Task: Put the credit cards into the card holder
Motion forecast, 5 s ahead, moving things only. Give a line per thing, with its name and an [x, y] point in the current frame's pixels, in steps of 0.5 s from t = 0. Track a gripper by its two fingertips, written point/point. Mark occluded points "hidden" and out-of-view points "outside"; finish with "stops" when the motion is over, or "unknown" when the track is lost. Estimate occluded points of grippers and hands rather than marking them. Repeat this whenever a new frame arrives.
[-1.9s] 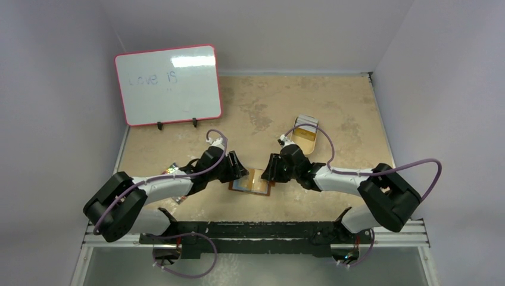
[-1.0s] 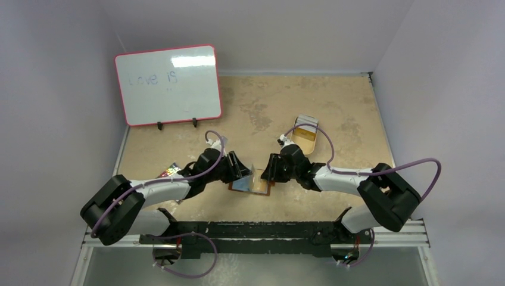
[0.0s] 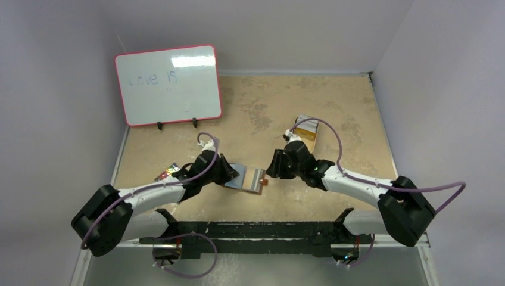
gold credit card: [305, 134] hidden hidden hidden hidden hidden hidden hidden [288, 119] [271, 139] [253, 163]
robot's left gripper: [238, 173]/[238, 173] [221, 174]/[226, 173] [212, 175]/[220, 172] [219, 176]/[226, 174] [226, 178]/[233, 175] [225, 177]/[232, 175] [225, 176]/[233, 174] [222, 177]/[230, 174] [219, 171]/[227, 168] [219, 169]/[226, 167] [221, 175]/[224, 174]
robot's right gripper: [267, 171]/[275, 172] [282, 129]/[294, 127] [290, 126]/[301, 120] [297, 131]/[306, 123] [306, 132]/[312, 126] [307, 131]/[312, 126] [309, 129]/[313, 126] [310, 127]/[310, 127] [296, 119]/[296, 119] [271, 146]/[271, 146] [256, 163]/[256, 163]

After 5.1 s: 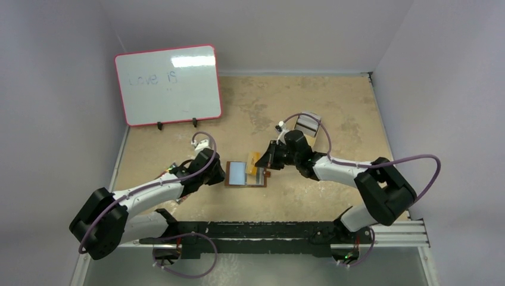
gold credit card: [253, 164] [253, 165] [252, 166] [251, 170] [251, 173] [250, 174] [249, 174] [248, 174] [249, 173] stops
robot's right gripper: [256, 164]/[256, 164] [255, 165]/[255, 165] [253, 168]/[253, 168] [254, 170]/[254, 170] [253, 174]/[253, 174] [253, 175]/[253, 175] [253, 176]/[253, 176] [250, 174]/[250, 174] [246, 172]/[251, 172] [249, 170]/[255, 171] [250, 169]/[256, 170]

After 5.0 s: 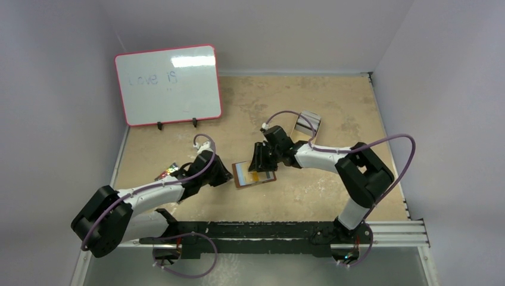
brown card holder: [254, 172] [251, 174] [246, 178] stops
gold credit card: [252, 172] [246, 175] [240, 179] stops
robot's left gripper: [230, 176]/[232, 175] [231, 176]/[233, 175] [229, 177]/[230, 176] [218, 171]/[223, 169] [211, 159]/[225, 155] [208, 159]/[223, 158] stops
robot's right gripper: [250, 169]/[256, 170] [244, 173]/[250, 173] [240, 177]/[244, 177] [242, 170]/[246, 169] [273, 127]/[280, 124] [305, 122]/[312, 117] [304, 126]/[310, 120] [307, 126]/[312, 121] [309, 121]/[313, 117] [307, 123]/[312, 118] [308, 125]/[313, 120]

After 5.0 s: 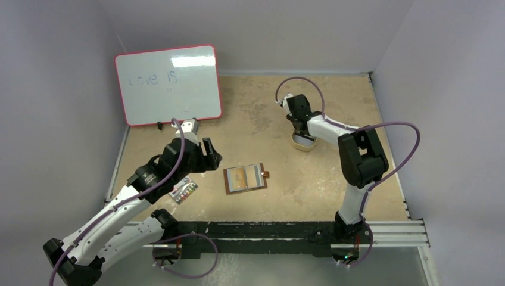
silver credit card: hidden hidden hidden hidden [262, 139] [246, 156] [244, 161] [240, 170] [239, 185] stops
robot's left gripper: [205, 157]/[220, 156] [205, 157]/[220, 156] [204, 157]/[220, 156] [206, 156]/[221, 155] [226, 154]/[235, 151] [236, 152]/[241, 151] [238, 154]/[239, 154] [233, 163]/[233, 163] [234, 180]/[234, 179] stops
robot's right gripper: [308, 124]/[313, 120] [311, 122]/[313, 120] [310, 124]/[310, 124] [297, 123]/[297, 123] [257, 146]/[257, 146] [251, 156]/[251, 156] [251, 158]/[251, 158] [256, 162]/[263, 160] [266, 171]/[272, 170] [265, 173]/[269, 172] [264, 173]/[266, 172]

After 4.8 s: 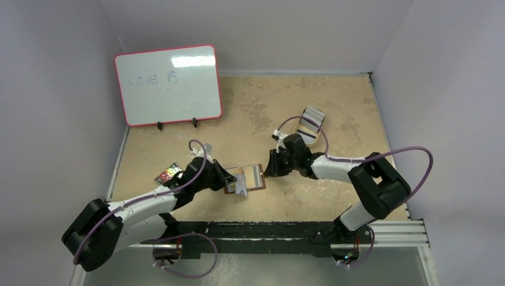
robot's left gripper: [235, 178]/[236, 178] [235, 177]/[235, 177] [234, 174]/[234, 174] [233, 173]/[233, 173] [232, 173]/[233, 173] [233, 172]/[233, 172] [231, 173]/[234, 172] [229, 173]/[235, 170] [234, 173]/[240, 170] [240, 175]/[246, 172] [239, 173]/[246, 170]

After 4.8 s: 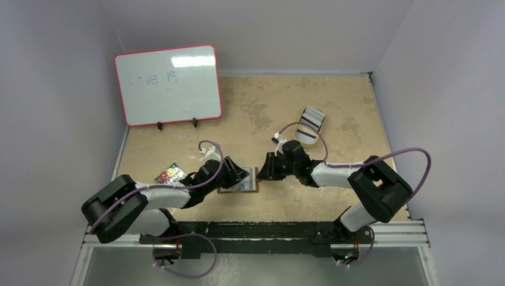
brown card holder: [238, 180] [238, 180] [237, 181] [237, 181] [237, 181] [238, 180] [234, 180] [231, 182] [228, 181] [225, 181] [224, 181]
gold credit card: [233, 180] [233, 180] [232, 181] [231, 181] [232, 181] [232, 180] [229, 179] [226, 181] [223, 181] stops
robot's left gripper: [242, 176]/[248, 173] [234, 176]/[242, 172] [239, 176]/[247, 172] [237, 176]/[245, 172] [238, 179]/[246, 174] [242, 178]/[250, 174] [236, 173]/[244, 169] [228, 170]/[237, 166] [209, 174]/[219, 169] [205, 179]/[216, 173] [203, 176]/[213, 171]
robot's right gripper: [257, 177]/[260, 176] [257, 177]/[261, 177] [256, 180]/[259, 179] [257, 181]/[261, 181] [256, 182]/[261, 181] [255, 180]/[258, 180] [249, 184]/[253, 184] [247, 175]/[252, 172] [252, 175]/[255, 169] [250, 184]/[253, 176] [246, 185]/[248, 177]

